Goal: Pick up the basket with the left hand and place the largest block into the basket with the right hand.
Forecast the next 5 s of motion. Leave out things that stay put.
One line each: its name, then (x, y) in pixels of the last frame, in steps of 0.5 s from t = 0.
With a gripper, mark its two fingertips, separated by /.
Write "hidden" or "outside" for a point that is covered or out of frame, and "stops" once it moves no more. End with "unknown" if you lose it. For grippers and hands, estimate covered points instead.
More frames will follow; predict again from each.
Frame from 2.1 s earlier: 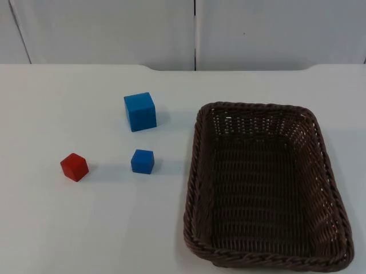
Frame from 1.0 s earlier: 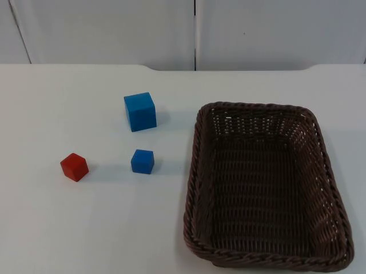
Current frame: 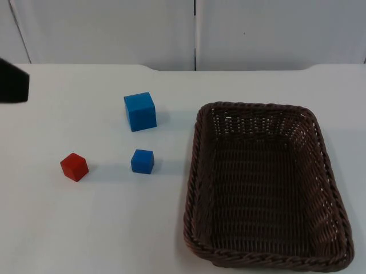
brown wicker basket: (266, 187) (266, 187) (266, 187) (266, 187) (266, 187) (266, 187) (269, 188) (273, 185) (276, 174) (245, 153) (174, 154)
robot's left gripper: outside/(7, 86) outside/(39, 74) (74, 119)/(128, 114) (151, 116)/(205, 118) (176, 144)/(228, 141) (185, 175)/(237, 173) (193, 172)/(237, 168) (212, 169)/(219, 168) (218, 155)/(226, 153) (191, 119)/(198, 118) (127, 135)/(134, 133)

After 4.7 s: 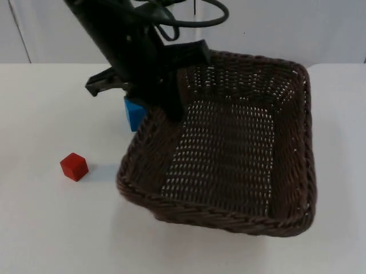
brown wicker basket: (225, 144) (140, 161) (85, 179) (79, 190) stops
robot's left gripper: (171, 117)/(178, 116) (83, 145)/(90, 142) (6, 170)/(15, 165) (2, 191)/(11, 186) (4, 189)/(13, 183) stops
robot's right gripper: outside outside outside outside outside outside outside outside outside (266, 34)/(311, 16) (169, 66)/(215, 62)

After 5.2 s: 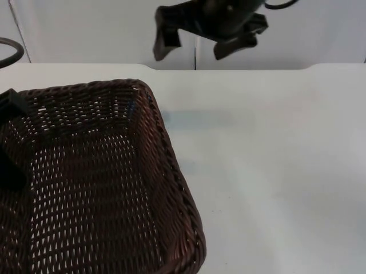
large blue cube: (141, 112) (141, 112) (141, 112) (141, 112) hidden hidden (163, 57) (194, 38) (187, 6) (201, 0) (236, 17)
robot's right gripper: (149, 61)/(196, 60) (119, 73)/(166, 75) (112, 87)/(157, 88) (105, 100)/(146, 99) (110, 112)/(147, 109) (118, 109)/(142, 107) (150, 48)/(175, 44) (169, 33)/(194, 27) outside outside (217, 13)/(245, 8)

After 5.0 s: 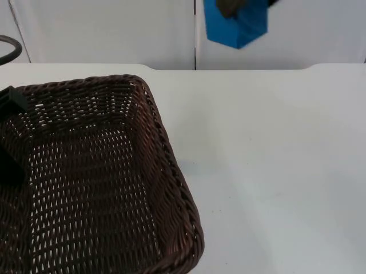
brown wicker basket: (79, 182) (79, 182) (79, 182) (79, 182) (79, 182) (79, 182) (78, 183) (78, 183) (77, 184) (77, 181) (184, 176)
large blue cube: (236, 17) (257, 74) (192, 55) (104, 68) (106, 125) (108, 163) (114, 173) (114, 173) (114, 173) (115, 171) (213, 165)
robot's left gripper: (4, 181)/(13, 176) (4, 181)/(12, 176) (4, 181)/(12, 176) (4, 181)/(12, 176) (4, 181)/(12, 176) (4, 181)/(12, 176) (4, 181)/(12, 176) (4, 181)/(12, 176) (4, 181)/(12, 176) (9, 174)/(18, 169) (113, 161)/(121, 158)
robot's right gripper: (217, 13)/(245, 8) (240, 75)/(266, 67) (174, 62)/(201, 51) (82, 79)/(118, 59) (77, 127)/(111, 106) (82, 181)/(113, 160) (73, 170)/(114, 144) (88, 109)/(131, 79) (166, 84)/(206, 52) (239, 52)/(274, 18) (242, 48)/(276, 14)

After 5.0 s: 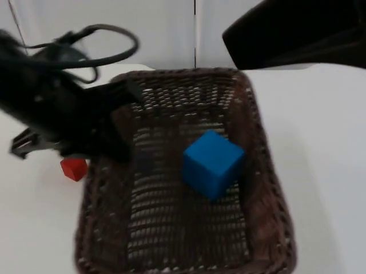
brown wicker basket: (184, 176) (253, 163) (259, 179) (263, 182) stops
large blue cube: (213, 165) (277, 154) (278, 174) stops
robot's left gripper: (113, 161)/(121, 158) (193, 140)/(200, 138) (202, 161)/(208, 159) (196, 167)/(222, 156) (172, 145)/(212, 137) (168, 103)/(211, 100) (157, 92)/(204, 93) (111, 97)/(164, 98) (15, 35)/(76, 36) outside outside
robot's right gripper: (242, 48)/(276, 14) (242, 49)/(277, 16) (242, 49)/(277, 16) (242, 50)/(277, 17) (242, 50)/(277, 17) (226, 0)/outside outside outside outside outside outside

